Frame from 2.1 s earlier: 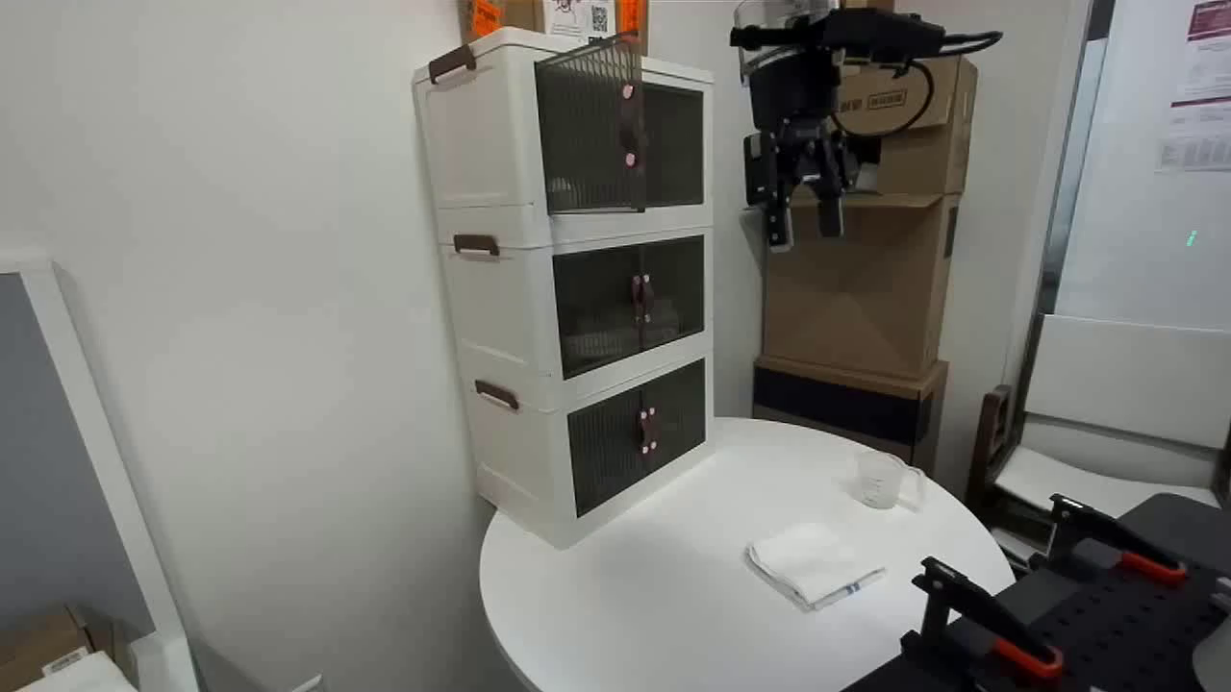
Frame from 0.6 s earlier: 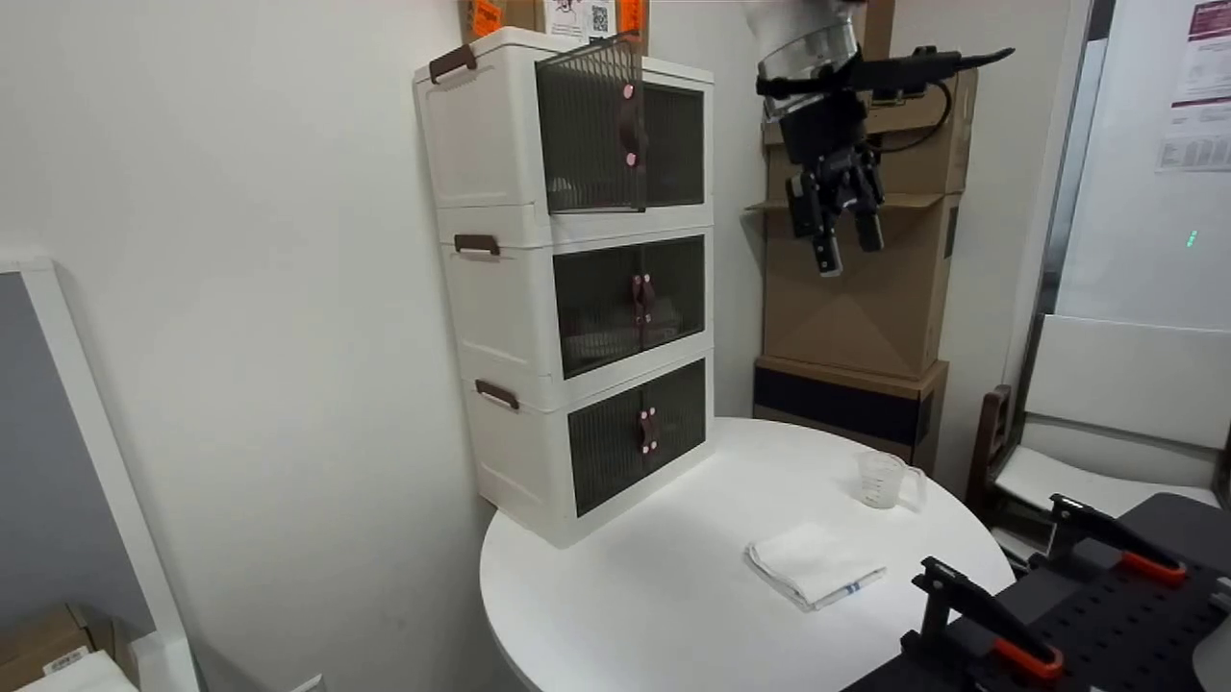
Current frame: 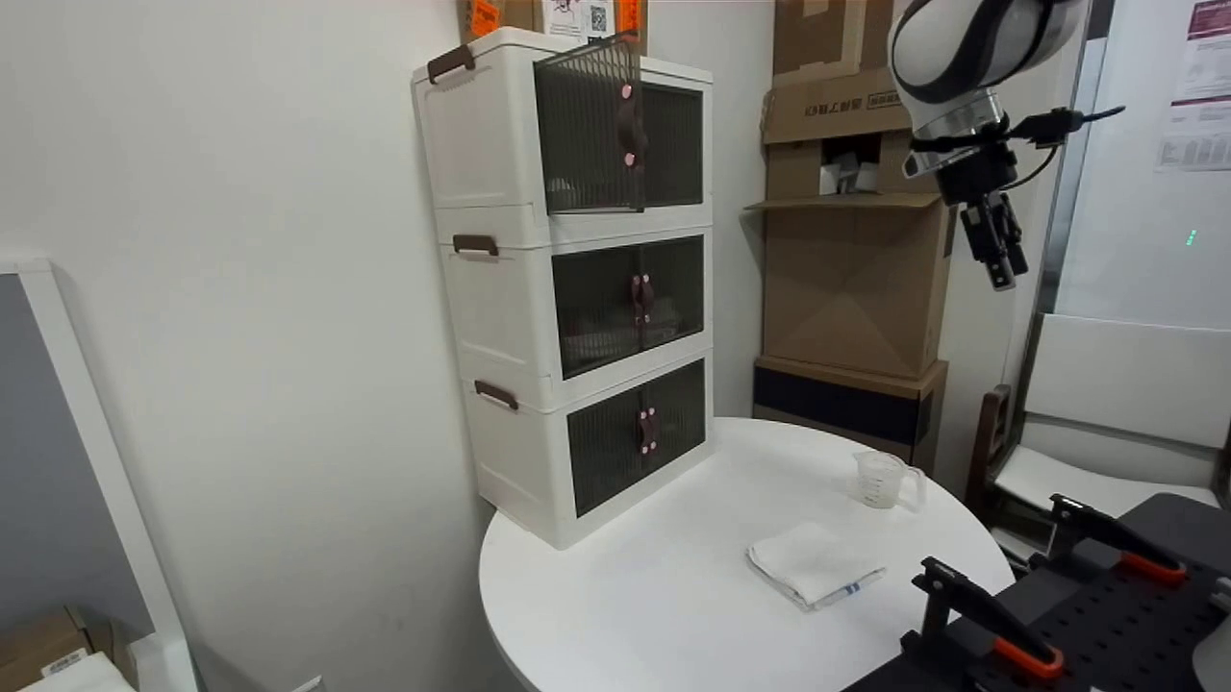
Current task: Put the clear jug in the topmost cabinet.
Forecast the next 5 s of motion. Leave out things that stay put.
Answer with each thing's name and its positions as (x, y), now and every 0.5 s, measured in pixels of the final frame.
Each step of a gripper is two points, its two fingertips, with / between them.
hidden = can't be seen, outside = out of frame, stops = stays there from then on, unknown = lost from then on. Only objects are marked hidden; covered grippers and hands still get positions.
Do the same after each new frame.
gripper: (1016, 272)/(1004, 288) (1030, 298)/(1021, 316) (1029, 312)/(1017, 330) (1024, 305)/(1013, 326) (986, 312)/(977, 336) (988, 367)/(981, 390) (969, 401)/(956, 425) (939, 436)/(920, 459) (931, 461)/(913, 485) stops

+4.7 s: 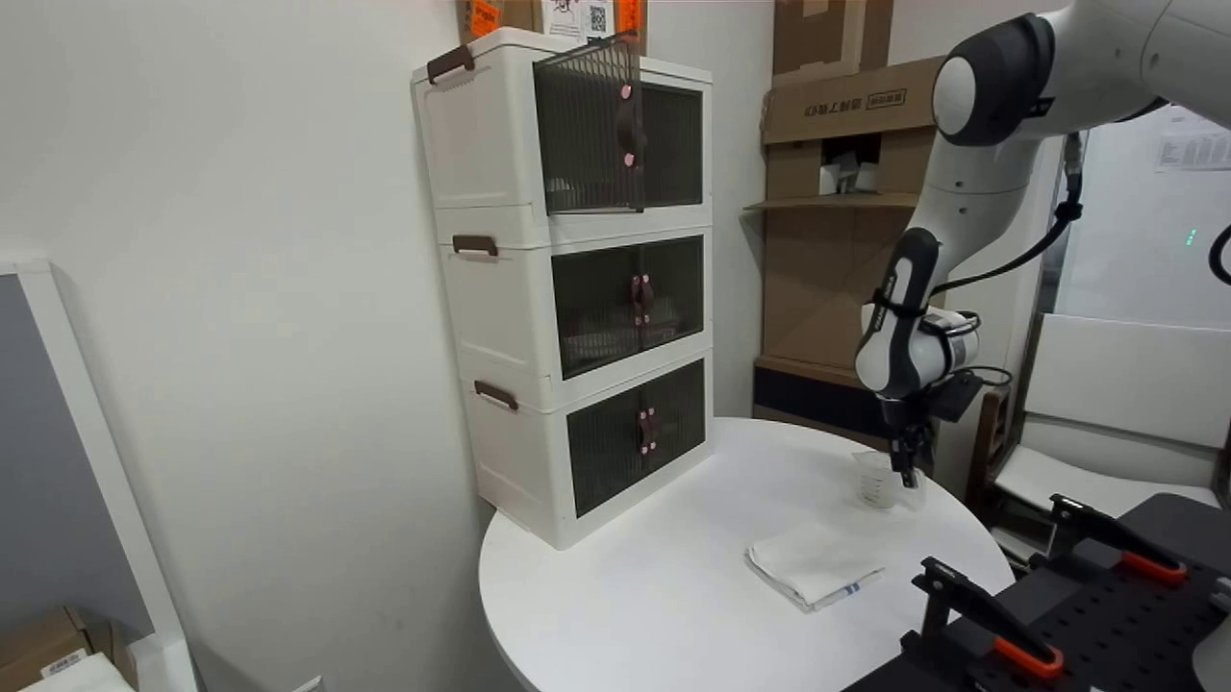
clear plastic jug: (887, 481) (887, 481) (884, 479) (860, 423) (821, 362) (777, 309) (733, 256) (686, 222) (640, 188) hidden hidden
gripper: (928, 463)/(912, 486) (923, 471)/(914, 486) (920, 475)/(916, 483) (894, 428)/(891, 435) (863, 342)/(863, 347) (811, 285)/(813, 289) (769, 245)/(772, 250) (721, 221)/(720, 224) (673, 201)/(670, 204) (638, 179)/(634, 182) (628, 174)/(623, 178)

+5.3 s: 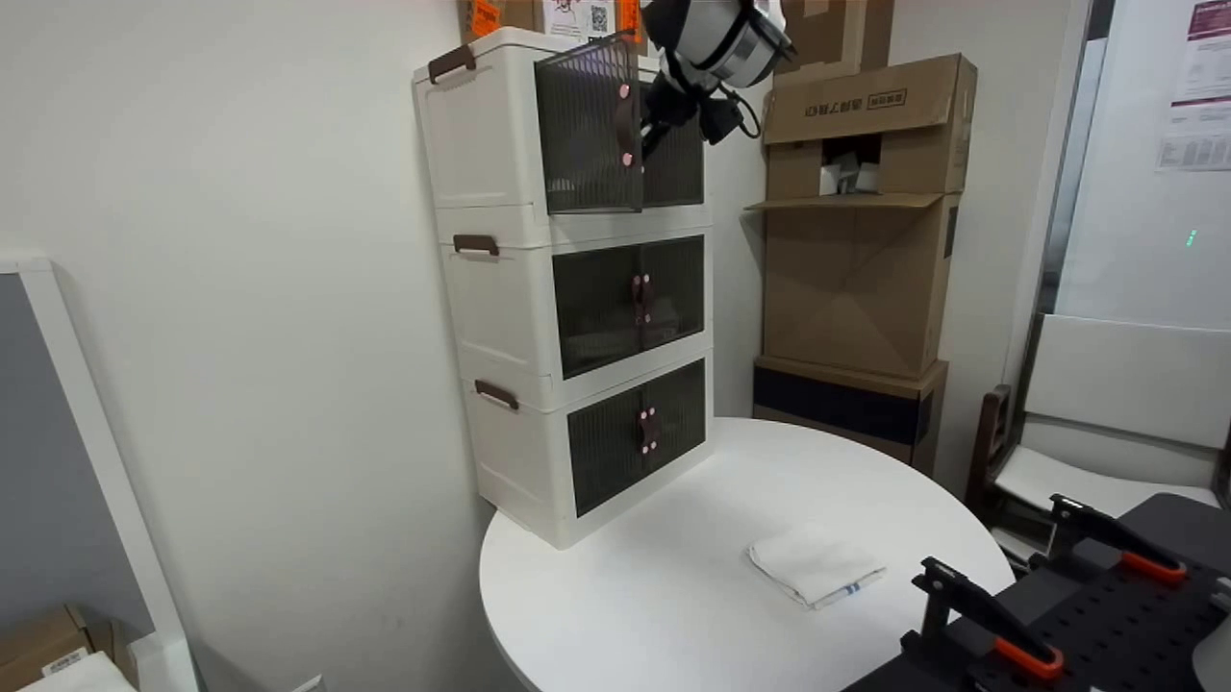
gripper: (627, 175)/(621, 180) (621, 175)/(614, 178) (617, 175)/(609, 179) (595, 188)/(587, 192) (603, 181)/(593, 183) (614, 181)/(601, 183) (618, 181)/(586, 187) (621, 173)/(582, 179) (618, 157)/(595, 160) (618, 160)/(606, 161) (622, 154)/(590, 163)

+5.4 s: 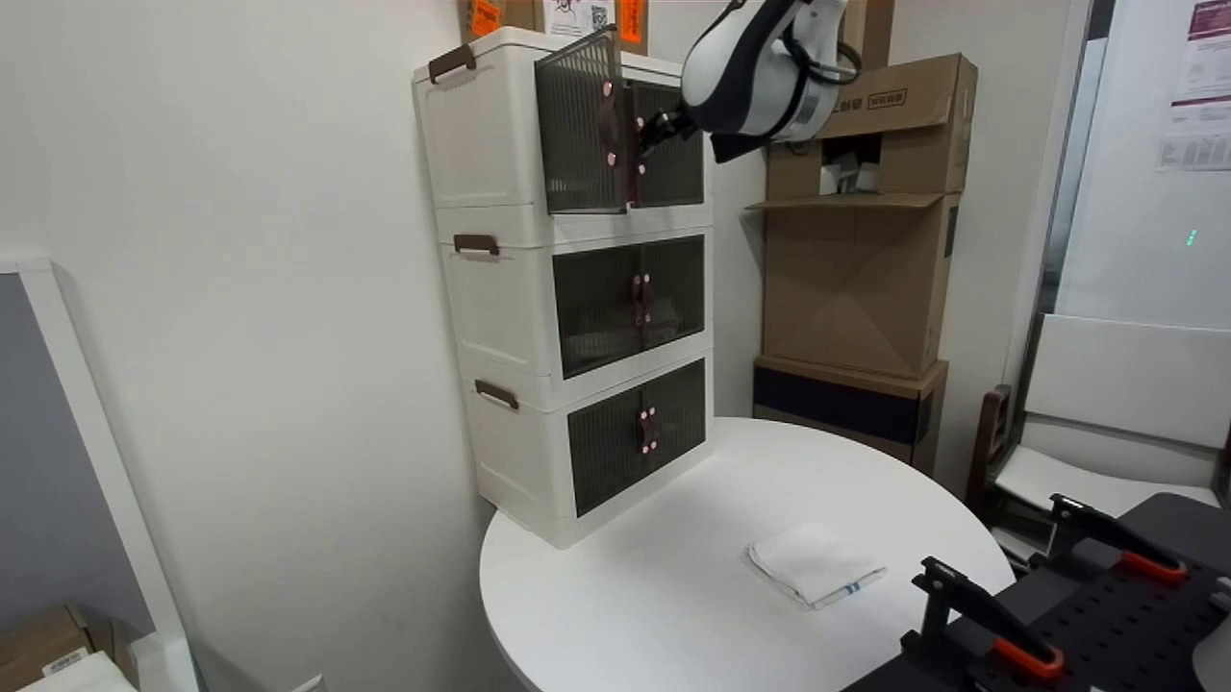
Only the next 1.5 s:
gripper: (678, 136)/(641, 150) (699, 199)/(668, 218) (747, 298)/(717, 309) (924, 300)/(900, 310)

